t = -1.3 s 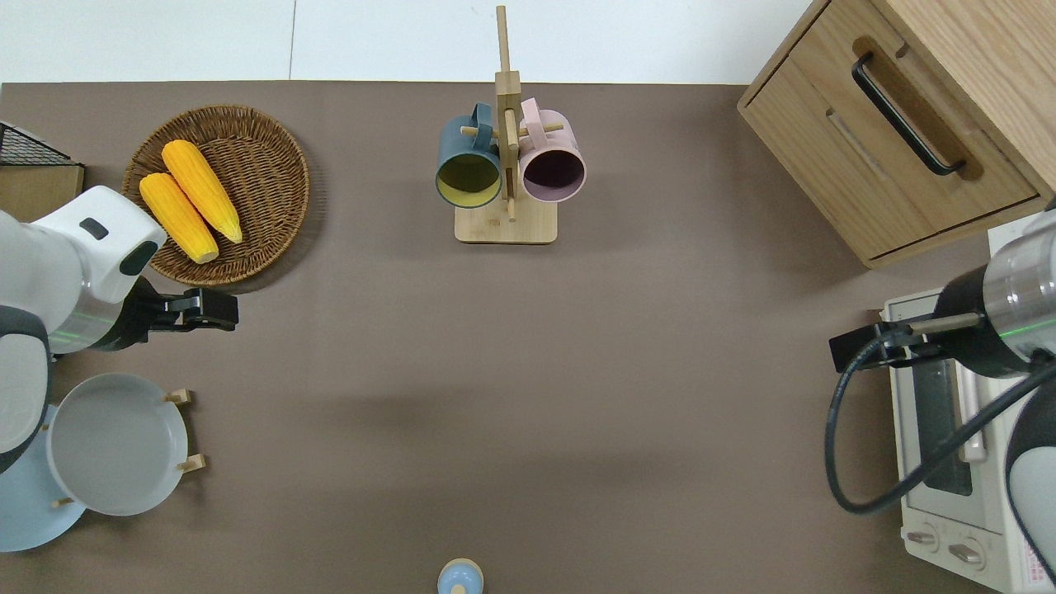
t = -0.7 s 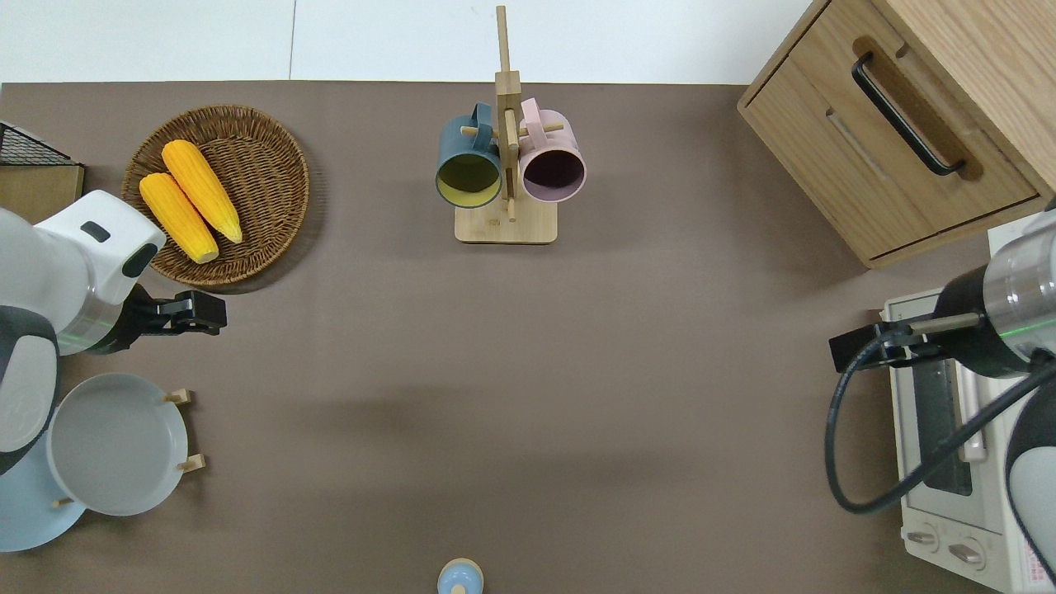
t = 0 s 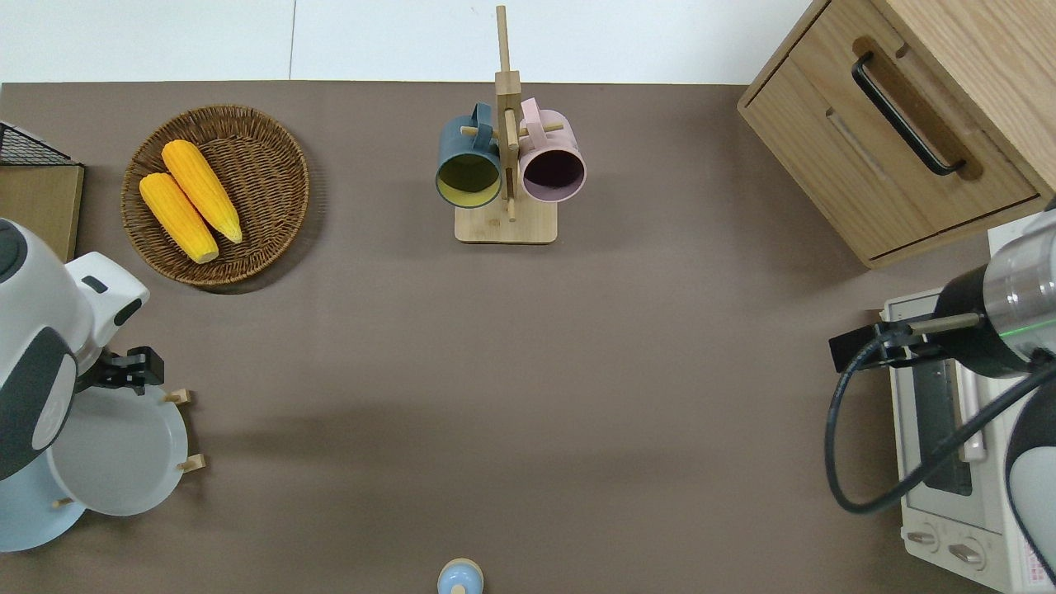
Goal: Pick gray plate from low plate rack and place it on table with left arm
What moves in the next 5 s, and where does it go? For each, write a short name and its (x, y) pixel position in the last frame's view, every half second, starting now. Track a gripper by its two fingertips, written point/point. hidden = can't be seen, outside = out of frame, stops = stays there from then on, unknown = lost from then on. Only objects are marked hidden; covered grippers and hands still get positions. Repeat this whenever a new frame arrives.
gray plate: (117, 444) (118, 444) (125, 442) (132, 436) (139, 430) (211, 424) (293, 418) (315, 421) (328, 426) stops
left gripper: (160, 366)/(144, 386) (131, 396)/(112, 415) (119, 401)/(89, 427) (119, 392)/(95, 420) (119, 382)/(100, 413) (186, 380)/(174, 410) (264, 378)/(258, 406) (295, 380)/(290, 404) (320, 383)/(315, 403) (314, 376)/(311, 396) (281, 348)/(279, 368)

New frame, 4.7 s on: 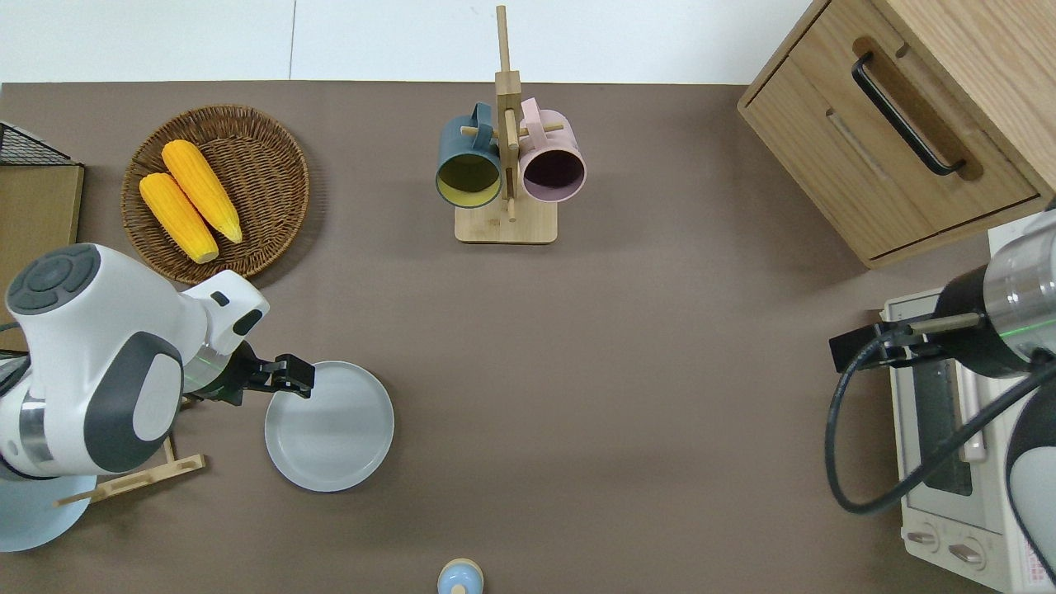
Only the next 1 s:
left gripper: (312, 373)/(309, 393) (254, 329)/(254, 348) (211, 309)/(211, 328)

